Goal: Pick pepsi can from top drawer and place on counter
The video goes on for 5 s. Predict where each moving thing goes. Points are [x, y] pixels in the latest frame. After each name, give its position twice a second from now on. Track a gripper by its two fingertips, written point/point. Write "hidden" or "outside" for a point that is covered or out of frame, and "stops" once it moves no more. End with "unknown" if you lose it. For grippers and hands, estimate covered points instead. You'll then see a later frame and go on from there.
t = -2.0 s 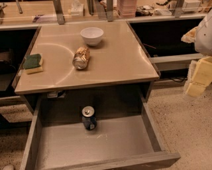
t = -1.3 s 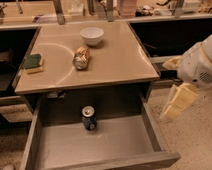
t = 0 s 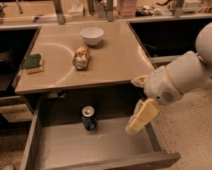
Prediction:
gripper with yellow fingers: [129, 132]/[132, 81] [114, 133]/[121, 87] [103, 137]/[113, 91] [92, 138]/[103, 94] [87, 137]/[99, 96] [84, 135]/[98, 96] [83, 134]/[96, 96] [81, 134]/[94, 98] [79, 135]/[91, 100] [79, 131]/[88, 103] [79, 126]/[86, 107]

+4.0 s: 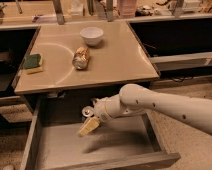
blue pepsi can: [89, 118] [89, 118] [89, 119] [91, 119] [98, 114] [108, 101] [115, 85] [119, 72] [122, 61] [122, 58] [121, 57]
gripper with yellow fingers: [79, 135]/[91, 100] [79, 131]/[88, 103] [79, 126]/[86, 107] [81, 122]/[86, 109] [87, 116]/[92, 104] [95, 101]/[101, 89] [102, 86]/[108, 73] [106, 72]/[112, 60] [111, 61]/[116, 50] [112, 57]/[117, 47] [113, 55]/[118, 46]

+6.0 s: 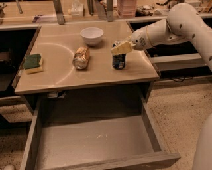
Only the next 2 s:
gripper with yellow fingers: [112, 52]/[117, 44] [111, 54]/[117, 43] [110, 57]/[120, 40] [113, 53]/[124, 33] [116, 36]/[130, 13]

